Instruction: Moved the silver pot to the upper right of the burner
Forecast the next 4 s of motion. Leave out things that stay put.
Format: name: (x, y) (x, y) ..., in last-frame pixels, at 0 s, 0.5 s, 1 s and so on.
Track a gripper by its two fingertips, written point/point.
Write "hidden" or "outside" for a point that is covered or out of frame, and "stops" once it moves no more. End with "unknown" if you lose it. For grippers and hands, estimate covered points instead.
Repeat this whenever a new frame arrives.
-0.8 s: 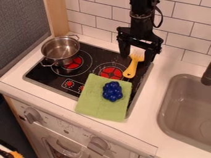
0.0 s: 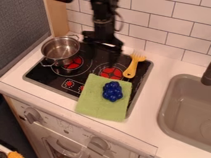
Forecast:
silver pot: (61, 51) (61, 51) (61, 51) (66, 50) (76, 47) (86, 44) (97, 46) (106, 51) (111, 53)
yellow dish brush: (134, 64) (134, 64) (134, 64) (134, 64) (134, 64) (134, 64) (134, 64) (135, 64) (141, 64)
black robot gripper: (88, 57)/(111, 64) (73, 53)/(92, 59) (69, 56)/(85, 63) (75, 56)/(87, 62) (86, 52)/(95, 57) (98, 49)/(104, 53) (111, 51)/(115, 54) (120, 58)/(125, 61) (119, 55)/(133, 64)

